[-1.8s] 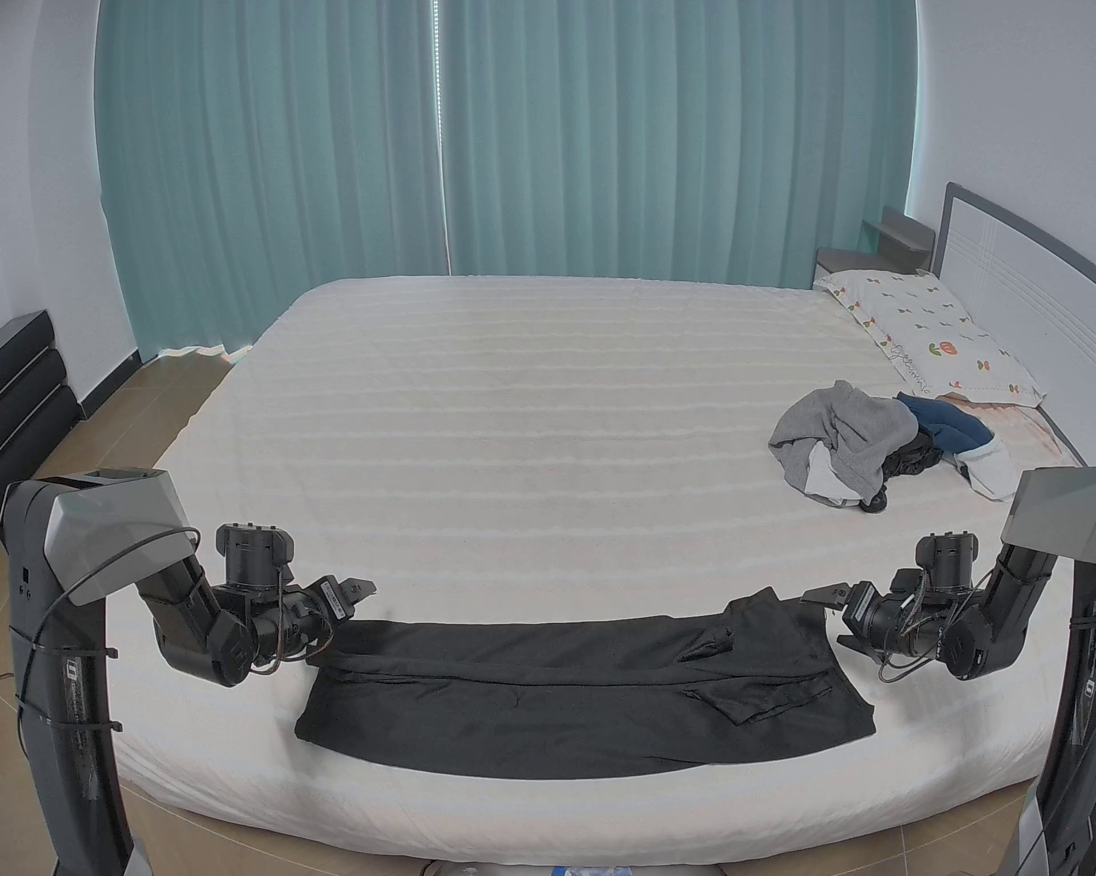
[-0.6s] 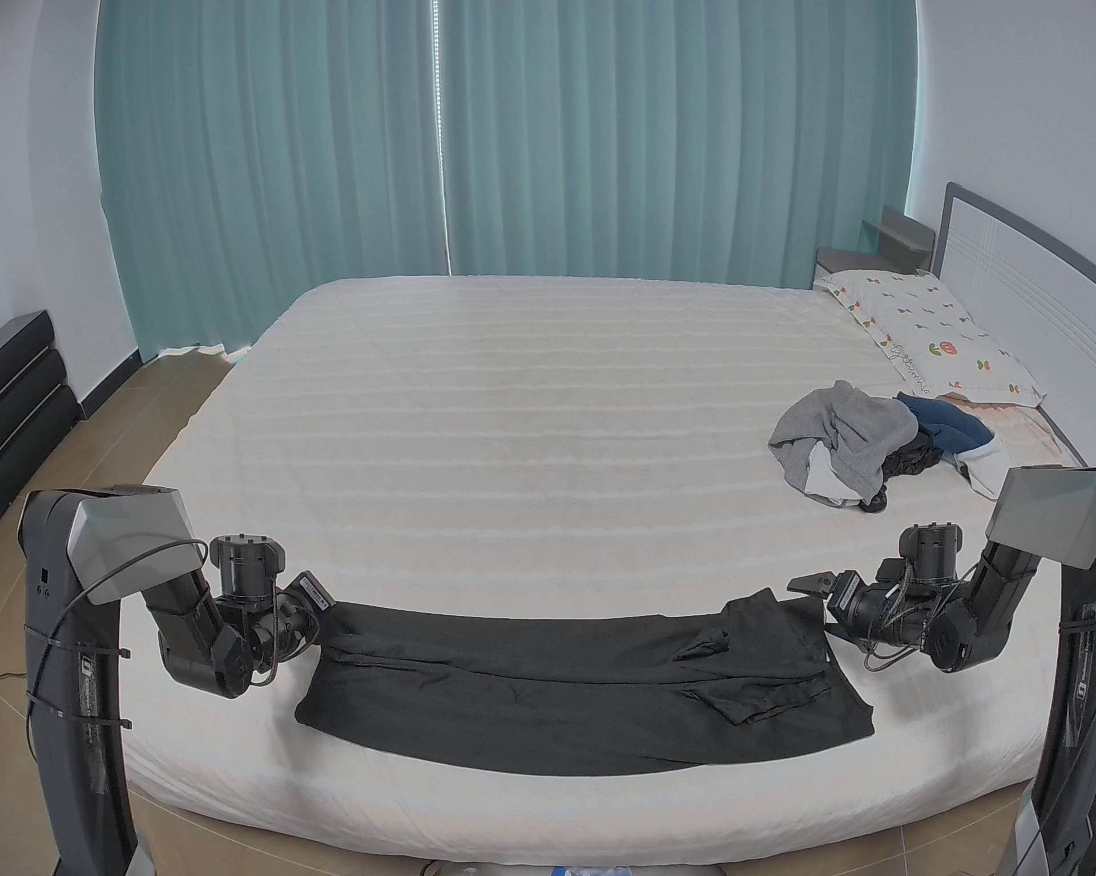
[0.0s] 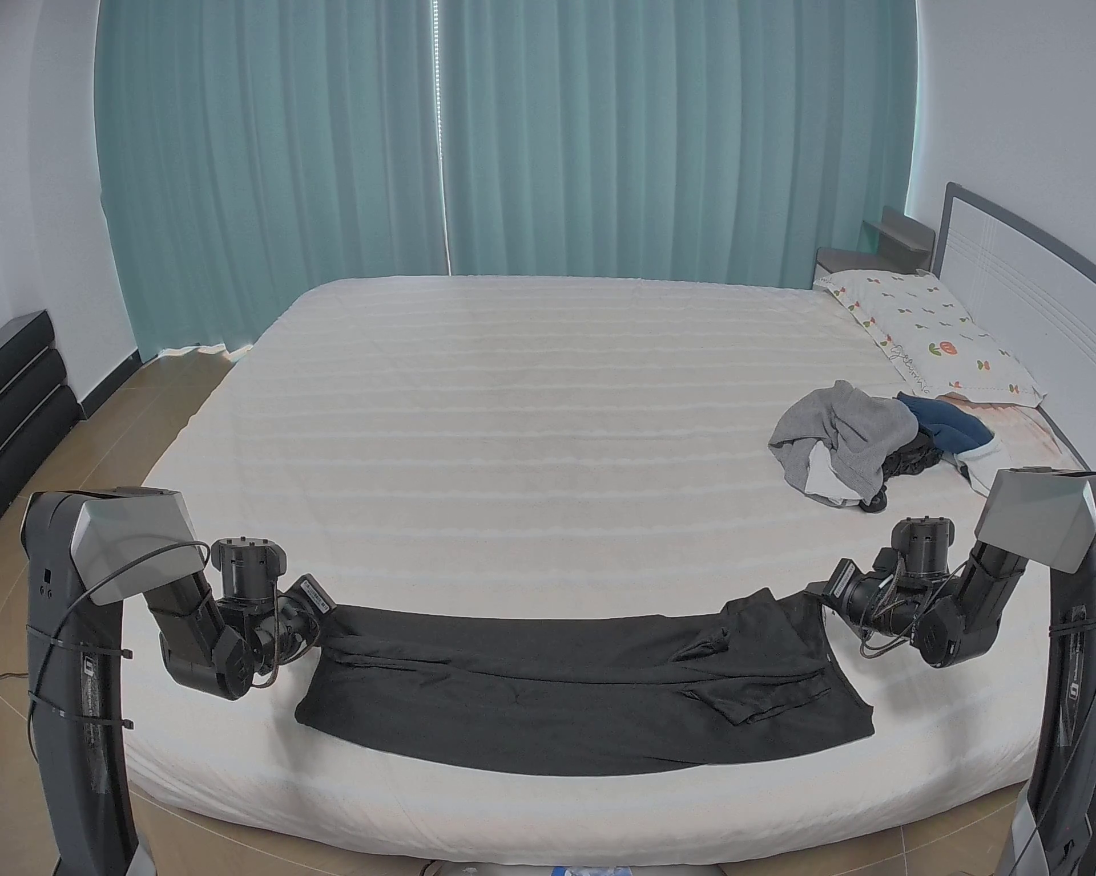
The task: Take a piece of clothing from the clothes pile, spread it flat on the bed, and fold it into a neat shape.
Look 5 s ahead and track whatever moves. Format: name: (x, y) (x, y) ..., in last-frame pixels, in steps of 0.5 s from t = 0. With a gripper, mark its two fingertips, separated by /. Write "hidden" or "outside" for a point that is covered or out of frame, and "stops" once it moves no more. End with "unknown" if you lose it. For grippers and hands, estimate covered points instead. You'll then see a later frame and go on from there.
black shirt: (587, 686) (587, 686) (587, 686) (587, 673) (587, 660) stops
robot's left gripper: (317, 605)/(319, 602) (318, 608)/(320, 605) (286, 613)/(332, 570) (284, 650)/(327, 598) (301, 673)/(342, 619) (303, 679)/(345, 627) stops
robot's right gripper: (811, 581)/(816, 587) (813, 579)/(820, 586) (821, 552)/(855, 593) (809, 601)/(840, 654) (767, 625)/(807, 672) (753, 630)/(795, 675) (747, 626)/(790, 669) (769, 660)/(771, 662) (773, 670)/(776, 672) (759, 687)/(786, 707) (780, 656)/(828, 694)

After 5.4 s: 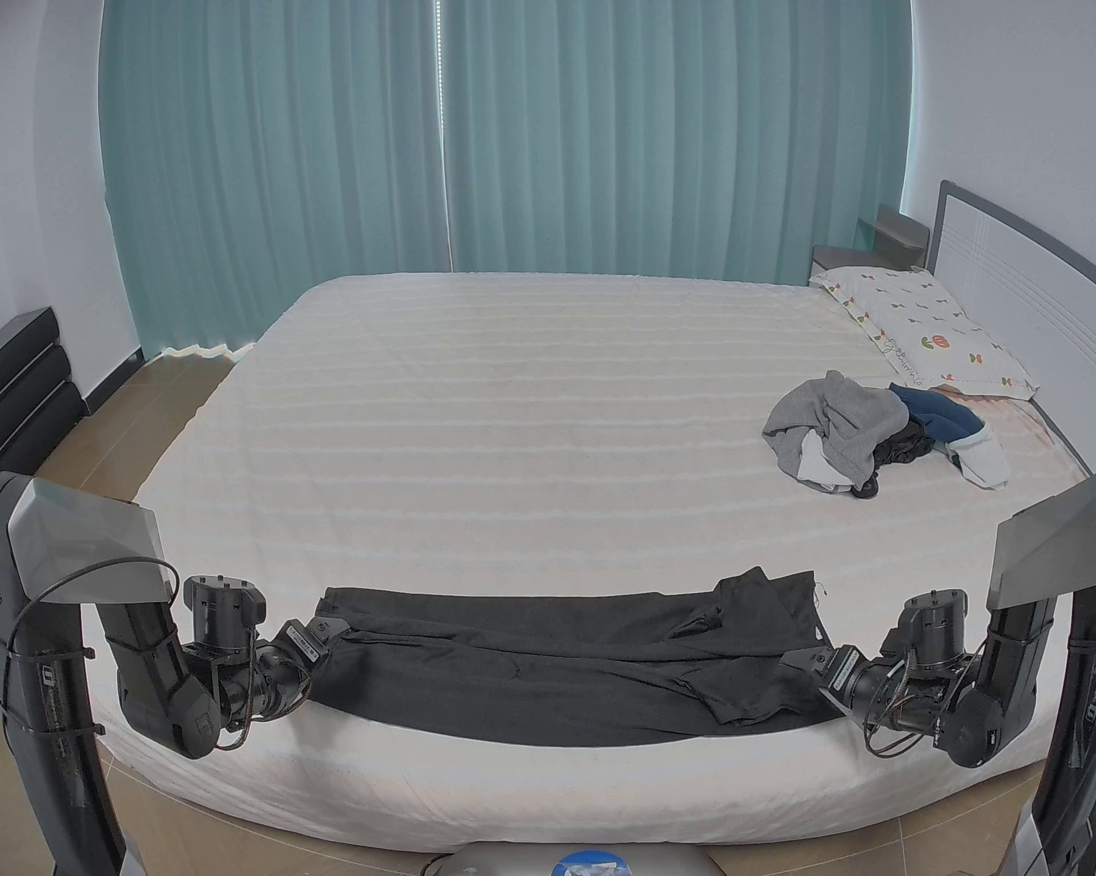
robot's left gripper: (303, 681)/(345, 629) (303, 681)/(345, 629) (303, 682)/(345, 630) (304, 683)/(346, 631) (304, 683)/(346, 631) (304, 683)/(346, 631) (304, 682)/(346, 630) (304, 682)/(346, 630) (305, 682)/(347, 631) (301, 681)/(346, 632) (303, 693)/(347, 657)
robot's right gripper: (788, 651)/(830, 692) (763, 662)/(804, 708) (767, 661)/(811, 706) (736, 658)/(781, 703) (752, 646)/(797, 690) (785, 643)/(835, 680) (795, 642)/(848, 674) (734, 622)/(778, 665) (693, 665)/(741, 700) (727, 636)/(769, 677) (766, 609)/(802, 655)

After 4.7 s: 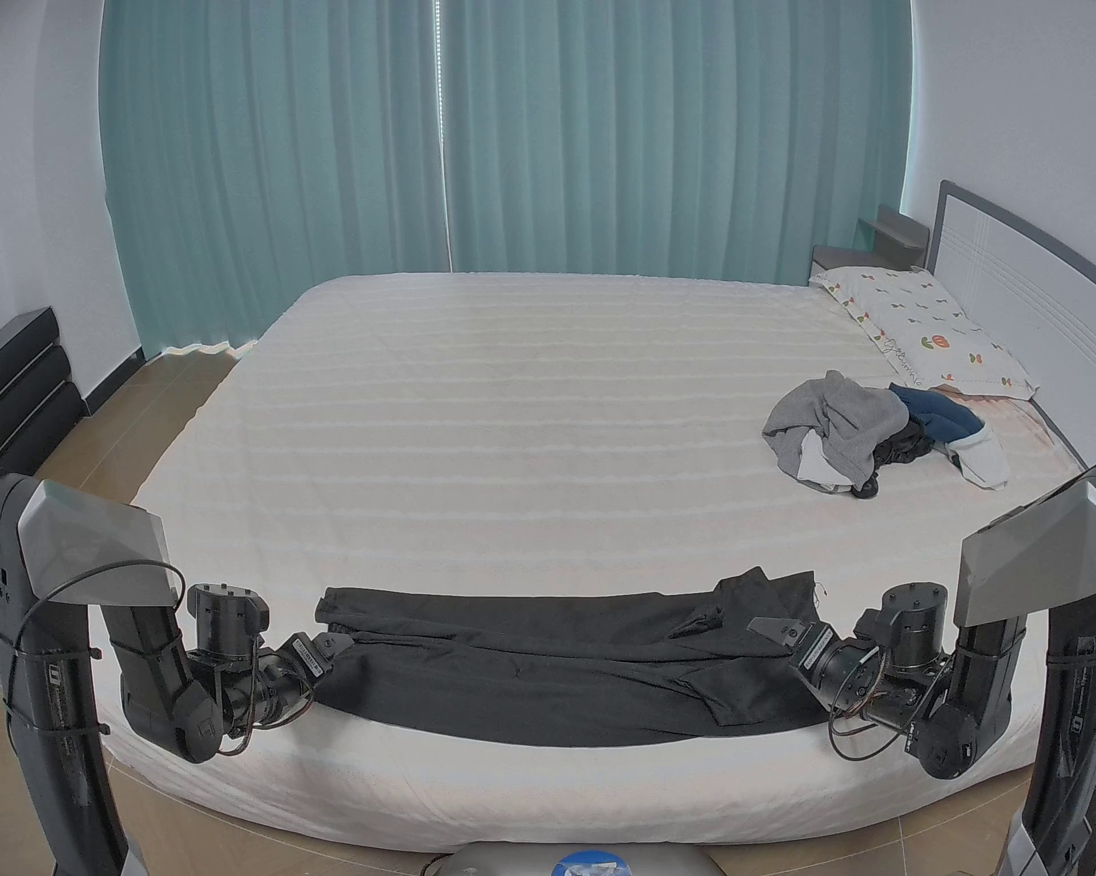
robot's left gripper: (300, 687)/(349, 643) (311, 691)/(320, 685) (292, 712)/(296, 710) (259, 720)/(319, 689) (269, 645)/(320, 601) (311, 640)/(352, 608) (316, 603)/(319, 601) (315, 591)/(318, 588) (318, 591)/(321, 588) (317, 583)/(320, 580) (319, 574)/(322, 571)
robot's right gripper: (755, 617)/(793, 662) (773, 606)/(808, 653) (782, 605)/(817, 653) (783, 604)/(818, 652) (784, 605)/(818, 653) (782, 606)/(817, 654) (770, 595)/(808, 643) (762, 595)/(802, 642) (774, 610)/(791, 630) (793, 607)/(795, 610) (791, 599)/(799, 609)

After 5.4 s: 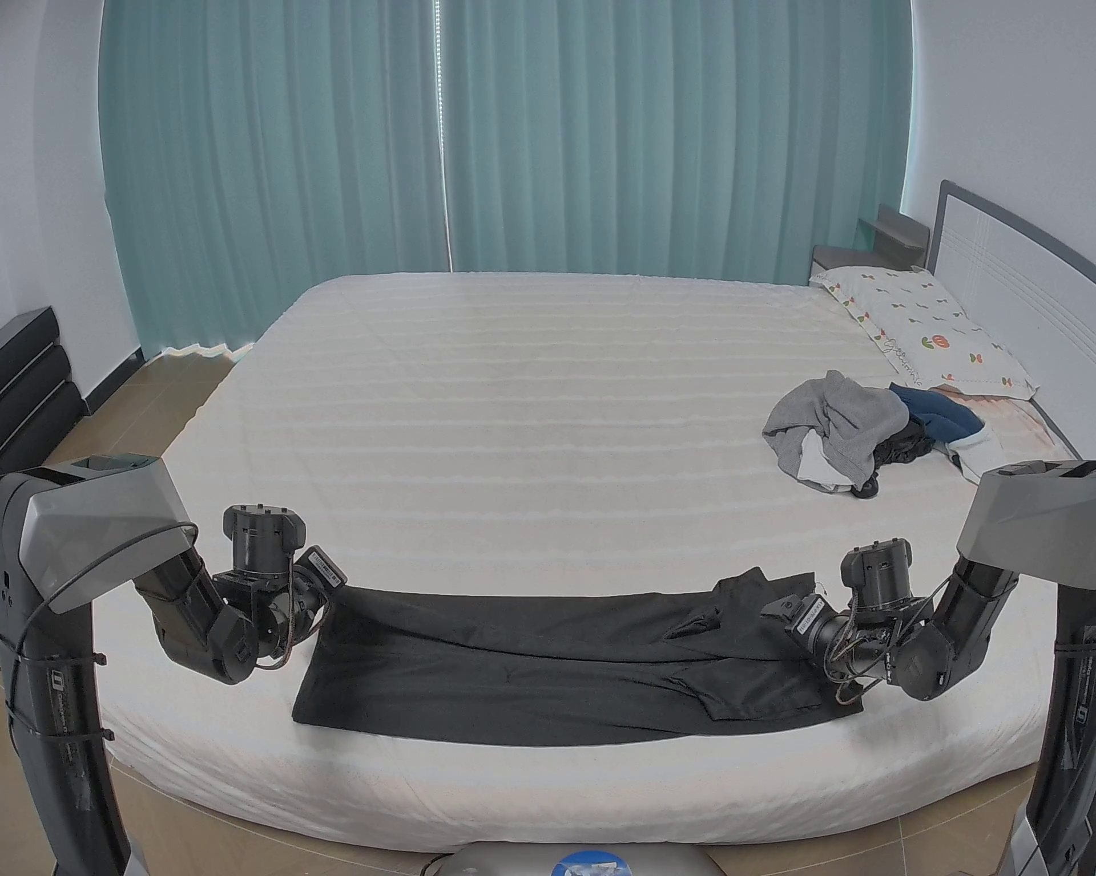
robot's left gripper: (321, 582)/(324, 579) (324, 592)/(327, 588) (324, 592)/(327, 589) (324, 595)/(327, 592) (323, 595)/(326, 592) (320, 583)/(323, 580) (318, 582)/(321, 579) (318, 582)/(321, 579) (318, 582)/(321, 579) (313, 537)/(317, 534) (304, 554)/(308, 551)
robot's right gripper: (769, 604)/(813, 652) (762, 613)/(808, 658) (756, 613)/(803, 657) (760, 603)/(806, 648) (788, 625)/(791, 628) (798, 599)/(800, 602) (784, 599)/(812, 623) (780, 594)/(822, 630) (803, 603)/(805, 605) (805, 535)/(807, 538) (810, 562)/(813, 565)

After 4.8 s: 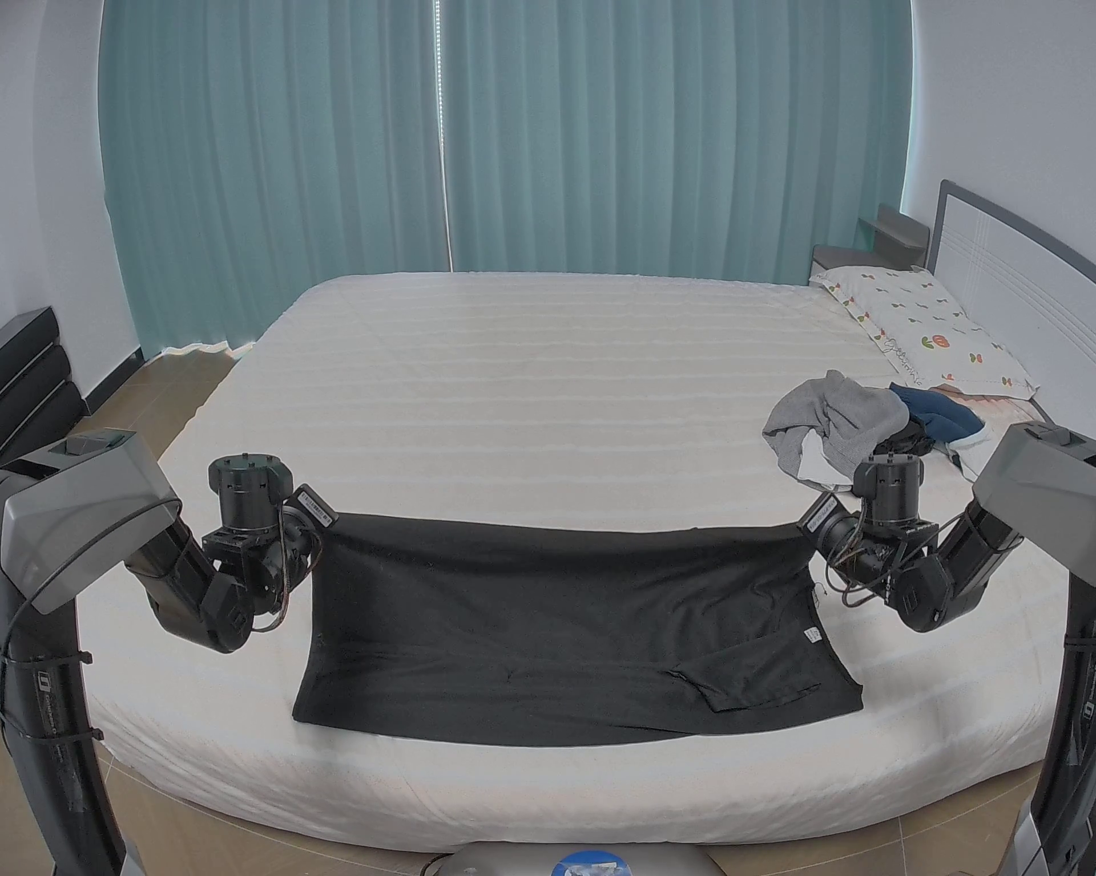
black shirt: (569, 631) (582, 664) stops
robot's left gripper: (307, 516)/(310, 512) (303, 604)/(307, 602) (300, 642)/(312, 637) (269, 653)/(329, 621) (290, 619)/(334, 567) (289, 625)/(331, 573) (287, 632)/(330, 581) (287, 620)/(332, 569) (309, 613)/(361, 572) (325, 592)/(328, 590) (318, 596)/(320, 593)
robot's right gripper: (811, 516)/(813, 519) (812, 607)/(814, 609) (808, 623)/(817, 629) (799, 570)/(849, 608) (765, 567)/(814, 601) (768, 601)/(793, 614) (798, 620)/(800, 622) (782, 604)/(830, 638) (802, 575)/(840, 624) (797, 562)/(835, 609) (802, 569)/(821, 593)

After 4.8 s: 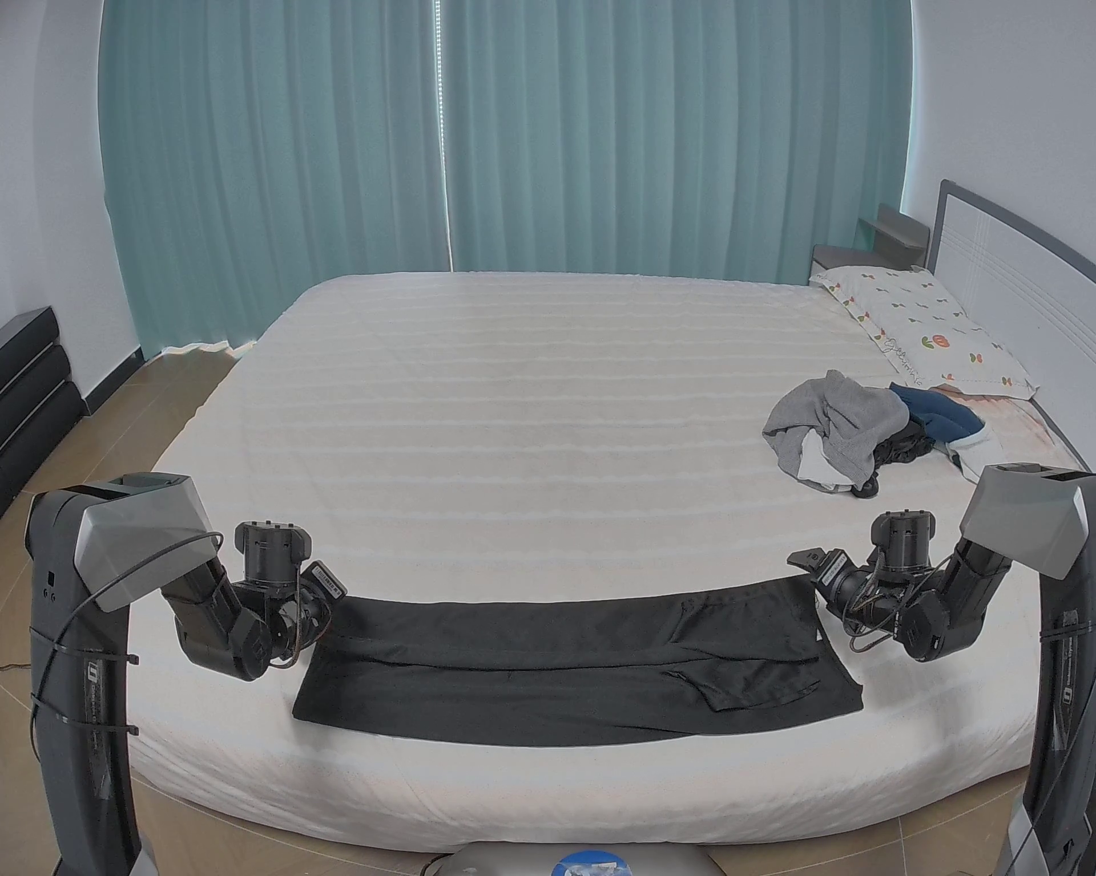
black shirt: (584, 667) (584, 667) (584, 667) (584, 667) (584, 667) (584, 667) (584, 667) (584, 666) (584, 662) (585, 655) (587, 642)
robot's left gripper: (320, 595)/(322, 593) (307, 607)/(331, 582) (294, 607)/(339, 558) (331, 601)/(376, 546) (322, 650)/(378, 611) (308, 627)/(363, 590) (306, 649)/(368, 630) (319, 657)/(374, 643) (338, 641)/(343, 640) (338, 636)/(343, 635) (350, 609)/(355, 607)
robot's right gripper: (794, 552)/(830, 598) (816, 569)/(817, 572) (805, 547)/(837, 596) (812, 545)/(843, 596) (821, 545)/(851, 597) (821, 544)/(851, 595) (820, 544)/(850, 596) (820, 544)/(851, 596) (825, 542)/(855, 595) stops

